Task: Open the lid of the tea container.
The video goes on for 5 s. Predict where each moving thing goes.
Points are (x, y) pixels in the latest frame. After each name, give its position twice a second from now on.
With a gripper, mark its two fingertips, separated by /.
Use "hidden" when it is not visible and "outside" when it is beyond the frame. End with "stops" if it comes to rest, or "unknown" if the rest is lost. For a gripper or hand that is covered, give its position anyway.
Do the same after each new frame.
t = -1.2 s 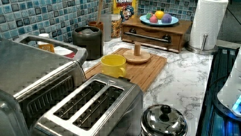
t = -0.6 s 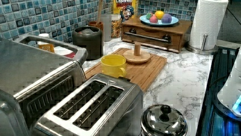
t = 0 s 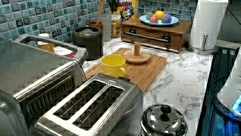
black robot gripper: (112, 11)/(128, 9) (119, 23)/(136, 21) (126, 31)/(144, 28) (129, 39)/(146, 37) (128, 44)/(146, 42) (128, 44)/(145, 43) (128, 47)/(145, 45) (128, 50)/(145, 48) (129, 53)/(146, 51) (130, 55)/(143, 52) (131, 54)/(138, 53)

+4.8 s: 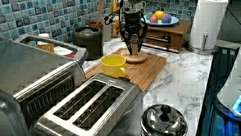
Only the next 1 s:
round wooden lid with peg handle: (134, 53) (133, 51) (131, 43)
black robot gripper: (131, 54)/(139, 53) (131, 53)/(137, 51) (129, 45)/(135, 43)

